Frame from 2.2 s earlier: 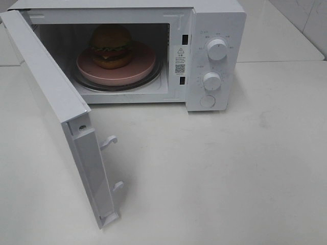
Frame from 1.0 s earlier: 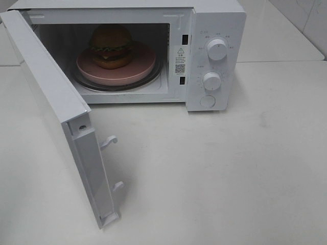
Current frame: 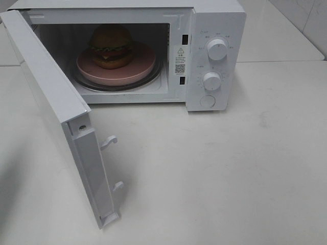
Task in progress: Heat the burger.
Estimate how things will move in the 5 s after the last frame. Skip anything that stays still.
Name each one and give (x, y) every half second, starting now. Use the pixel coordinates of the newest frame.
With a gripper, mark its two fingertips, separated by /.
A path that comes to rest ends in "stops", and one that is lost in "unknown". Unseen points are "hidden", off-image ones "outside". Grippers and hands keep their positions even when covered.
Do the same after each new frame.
white microwave door: (58, 111) (58, 111) (62, 109) (82, 99) (103, 78) (106, 67) (106, 64) stops
left gripper: outside outside (26, 83)/(29, 86) (57, 95)/(60, 98) (94, 78)/(98, 81) (124, 62)/(128, 64) (146, 55)/(150, 57) (157, 50)/(162, 51) (155, 60)/(159, 62) (132, 84)/(136, 86) (84, 99)/(88, 101)

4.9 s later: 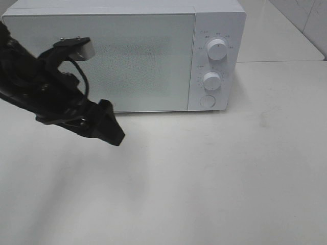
left gripper: (105, 104)/(109, 106) (0, 80)/(1, 82) outside outside outside outside outside outside outside outside outside

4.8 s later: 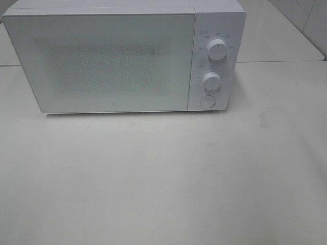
right gripper: outside (291, 28)/(322, 21) (282, 33)/(316, 34) (263, 37)/(300, 45) (240, 52)/(277, 59) (217, 77)/(251, 79) (202, 81)/(236, 82) (196, 79)/(230, 80) (196, 79)/(228, 80) (200, 79)/(223, 81) (203, 80)/(220, 81)

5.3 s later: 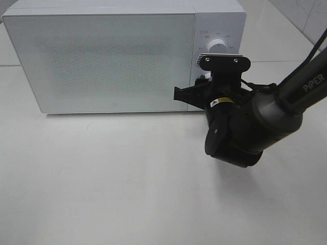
right gripper: (203, 80)/(220, 81) (204, 77)/(219, 85) (207, 74)/(217, 88) (209, 73)/(213, 90) (210, 72)/(211, 91) (208, 74)/(211, 103) (209, 77)/(217, 117) (204, 77)/(230, 108) (221, 100)/(246, 127) (239, 125)/(262, 150) (279, 139)/(309, 170)

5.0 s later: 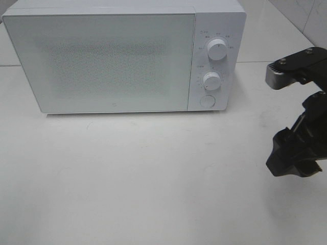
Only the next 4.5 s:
right gripper: (279, 139)/(309, 170) outside outside outside outside outside outside (318, 36)/(326, 33) (304, 43)/(322, 44) (286, 53)/(316, 59)

